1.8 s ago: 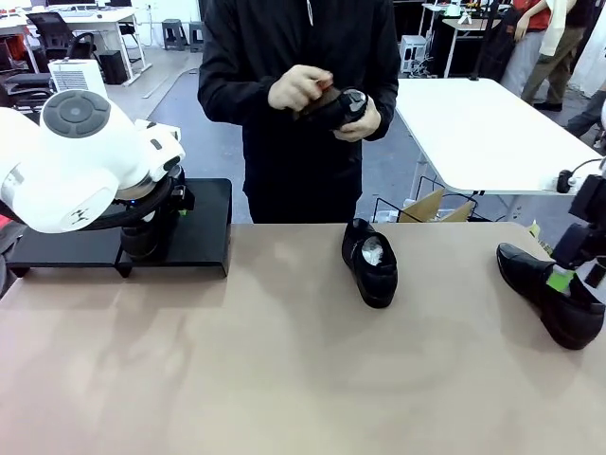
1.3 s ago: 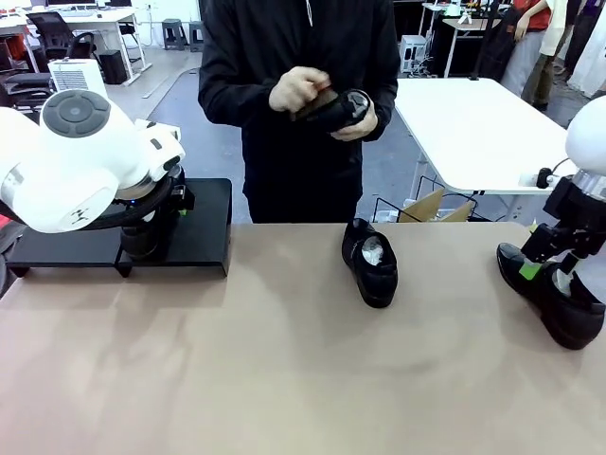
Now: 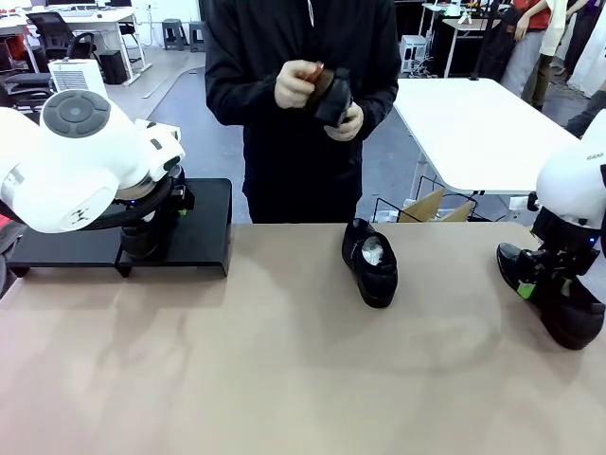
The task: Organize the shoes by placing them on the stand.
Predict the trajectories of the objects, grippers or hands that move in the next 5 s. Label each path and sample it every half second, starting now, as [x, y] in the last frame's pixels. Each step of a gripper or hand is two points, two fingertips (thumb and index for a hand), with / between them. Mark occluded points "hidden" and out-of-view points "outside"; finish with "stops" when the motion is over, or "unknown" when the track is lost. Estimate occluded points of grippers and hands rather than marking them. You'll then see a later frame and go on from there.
black leather shoe with strap: [551, 296] [551, 296] [557, 287] [562, 279] [565, 282] [541, 276] [491, 287] [433, 316] hidden hidden hidden
black leather shoe: [330, 99] [330, 109] [333, 121] [337, 133] [337, 140] [333, 142] [333, 146] [336, 149] [337, 145] [337, 137] [336, 128]
brown wooden shoe brush: [315, 82] [311, 87] [312, 102] [314, 117] [312, 126] [321, 122] [329, 124] [331, 129] [327, 129] [323, 124] [321, 116]
hand on the left: [311, 75]/[321, 66] [307, 80]/[321, 77] [317, 94]/[332, 94] [327, 108]/[342, 111] [326, 115]/[340, 118] [331, 111]/[346, 112] [338, 112]/[353, 116] [342, 116]/[357, 122] [335, 116]/[350, 121] [324, 112]/[338, 114] [316, 105]/[328, 104]
hand on the right: [354, 106]/[337, 127] [341, 93]/[343, 120] [345, 93]/[345, 127] [349, 94]/[347, 134] [355, 99]/[352, 140] [350, 106]/[355, 143] [350, 109]/[357, 144] [352, 111]/[362, 145] [349, 113]/[365, 144] [347, 110]/[362, 141] [347, 103]/[358, 138]
robot's right gripper: [555, 292]/[524, 295] [546, 300]/[535, 301] [542, 301]/[539, 301] [551, 286]/[548, 286] [558, 285]/[554, 285] [545, 282]/[541, 282] [455, 297]/[450, 297] [438, 308]/[433, 308] [350, 365]/[346, 365] [335, 376]/[331, 376] [334, 383]/[326, 383]

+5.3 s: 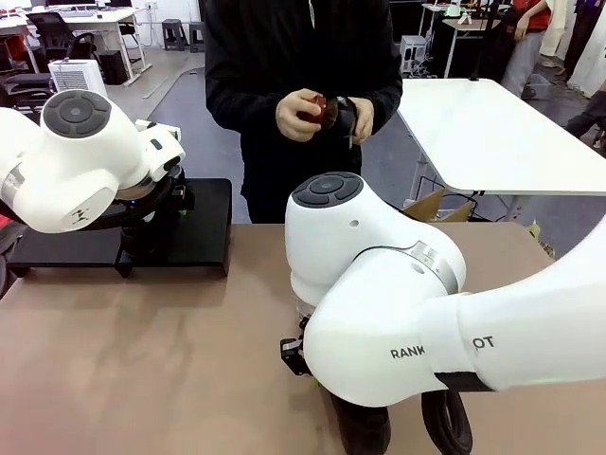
black leather shoe: [335, 123] [353, 118] [357, 115] [366, 109] [365, 116] [362, 122] [365, 118] [366, 115] [370, 113] [377, 113] [386, 117]
brown wooden shoe brush: [319, 112] [331, 98] [336, 93] [338, 86] [340, 87] [337, 93] [337, 95] [345, 95] [348, 95] [345, 97] [337, 106]
hand on the left: [311, 100]/[322, 98] [329, 90]/[341, 87] [334, 83]/[347, 79] [339, 74]/[352, 67] [345, 73]/[359, 67] [344, 77]/[358, 71] [345, 78]/[359, 74] [355, 79]/[370, 76] [360, 78]/[374, 76] [356, 80]/[370, 76] [347, 90]/[361, 88]
hand on the right: [347, 99]/[356, 136] [368, 98]/[367, 133] [376, 92]/[365, 128] [350, 101]/[360, 133] [334, 116]/[351, 140] [333, 131]/[352, 145] [359, 136]/[353, 146] [379, 134]/[353, 147] [383, 116]/[356, 145] [386, 93]/[360, 142] [386, 95]/[369, 143]
robot's left gripper: [183, 211]/[141, 206] [183, 211]/[141, 206] [183, 211]/[141, 206] [183, 211]/[141, 206] [183, 211]/[141, 206] [211, 228]/[165, 226] [211, 230]/[165, 228] [232, 271]/[182, 275] [226, 276]/[174, 282] [260, 312]/[202, 321] [269, 330]/[209, 340]
robot's right gripper: [342, 379]/[318, 382] [348, 369]/[294, 373] [355, 371]/[296, 374] [355, 370]/[296, 374] [405, 344]/[341, 350] [519, 323]/[450, 314] [521, 322]/[452, 313] [601, 282]/[526, 267] [604, 283]/[529, 267] outside/[557, 264] outside/[561, 261]

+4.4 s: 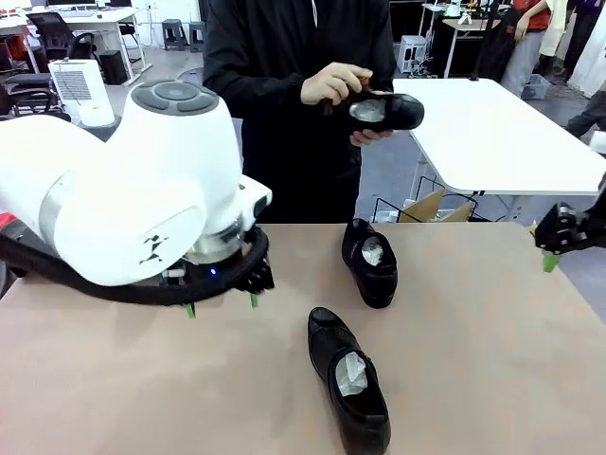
black leather shoe with strap: [350, 382] [350, 382] [350, 382] [350, 382] [350, 382] [350, 382] [350, 382] [352, 383] [328, 370] [267, 339] [234, 313]
black leather shoe: [375, 113] [384, 116] [394, 119] [403, 112] [398, 98] [390, 94] [388, 103] [377, 109] [374, 109] [378, 101] [380, 90]
brown wooden shoe brush: [347, 95] [339, 104] [331, 114] [341, 94] [348, 83] [357, 76] [354, 83] [355, 93] [362, 87] [355, 82] [348, 81]
hand on the left: [358, 78]/[372, 74] [348, 88]/[363, 85] [339, 99]/[353, 97] [337, 86]/[350, 82] [342, 77]/[356, 73] [352, 68]/[366, 62] [358, 71]/[371, 66] [365, 76]/[380, 72] [369, 72]/[384, 67] [352, 73]/[367, 67] [341, 73]/[354, 71]
hand on the right: [386, 93]/[358, 141] [386, 95]/[367, 143] [386, 97]/[377, 145] [402, 85]/[376, 131] [386, 89]/[365, 124] [375, 100]/[352, 122] [383, 98]/[356, 127] [392, 97]/[365, 137] [385, 101]/[358, 135] [375, 106]/[348, 125] [370, 102]/[341, 121]
robot's left gripper: [252, 300]/[195, 307] [268, 328]/[208, 338] [317, 379]/[253, 388] [344, 388]/[282, 401] [358, 389]/[298, 397] [363, 404]/[306, 411] [351, 406]/[320, 410] [338, 408]/[335, 409] [329, 403]/[327, 403] [211, 334]/[209, 334] [217, 347]/[214, 347]
robot's right gripper: outside/[547, 266] outside/[561, 261] stops

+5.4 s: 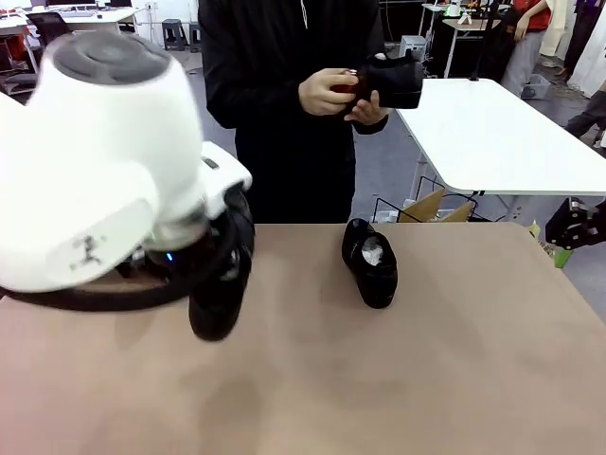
black leather shoe with strap: [222, 260] [216, 218] [211, 216] [206, 212] [202, 201] [205, 201] [208, 206] [207, 212] stops
black leather shoe: [384, 83] [395, 99] [382, 116] [372, 131] [385, 148] [416, 214] [420, 255] [423, 260] stops
brown wooden shoe brush: [347, 87] [342, 88] [298, 111] [264, 127] [276, 122] [290, 126] [286, 125] [289, 124] [285, 124] [265, 122] [256, 129]
hand on the left: [346, 71]/[358, 80] [340, 76]/[353, 72] [297, 98]/[306, 104] [265, 115]/[270, 128] [278, 109]/[281, 123] [293, 113]/[293, 128] [291, 112]/[286, 127] [294, 112]/[289, 126] [290, 111]/[286, 126] [267, 108]/[265, 123] [259, 115]/[258, 130]
hand on the right: [375, 92]/[347, 118] [392, 87]/[369, 117] [380, 99]/[361, 132] [372, 108]/[357, 145] [381, 119]/[382, 157] [416, 183]/[445, 204] [420, 226]/[447, 253] [429, 232]/[451, 256] [423, 217]/[442, 231] [361, 215]/[371, 220] [340, 209]/[346, 215]
robot's left gripper: [200, 293]/[198, 293] [195, 238]/[193, 238] [198, 238]/[196, 238] [185, 232]/[183, 232] [188, 215]/[187, 215] [189, 217]/[188, 218] [191, 218]/[189, 218] [199, 213]/[176, 215] [204, 203]/[159, 206] [206, 206]/[161, 210] [205, 197]/[160, 201]

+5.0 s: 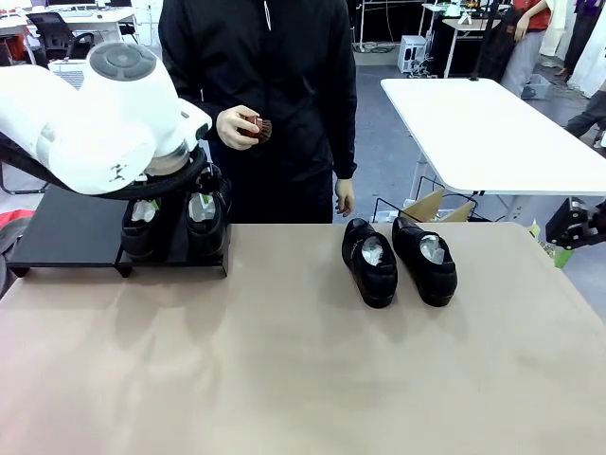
brown wooden shoe brush: [256, 129] [264, 156] [260, 184] [245, 204] [237, 209] stops
hand on the left: [259, 115]/[258, 130] [265, 146]/[262, 167] [261, 178]/[255, 199] [247, 195]/[240, 214] [239, 198]/[234, 217] stops
hand on the right: [340, 209]/[346, 215] [358, 210]/[363, 219] [365, 210]/[369, 219] [357, 214]/[366, 221] stops
robot's left gripper: [205, 197]/[160, 201] [217, 205]/[167, 206] [232, 276]/[183, 268] [234, 276]/[185, 268] [214, 280]/[164, 274] [222, 287]/[172, 279] stops
robot's right gripper: outside/[561, 261] outside/[561, 261] outside/[561, 262] outside/[561, 262] [577, 250]/[506, 241] [456, 245]/[401, 246] [459, 240]/[404, 242] [428, 244]/[381, 246] [417, 249]/[374, 250] [413, 252]/[371, 252] [410, 255]/[369, 254]

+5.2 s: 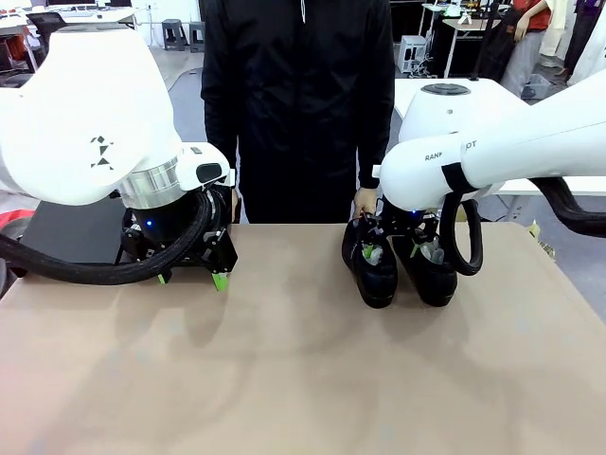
black leather shoe: [370, 264] [370, 264] [370, 264] [367, 264] [363, 263] [339, 314] [330, 335] [331, 342] stops
robot's right gripper: [408, 255]/[368, 255] [399, 261]/[366, 260] [391, 264]/[376, 264] [386, 265]/[384, 265] [386, 254]/[385, 254] [357, 326]/[355, 325] [352, 338]/[350, 338] [361, 346]/[339, 343] [378, 342]/[332, 338] [385, 341]/[334, 339] [383, 340]/[333, 337]

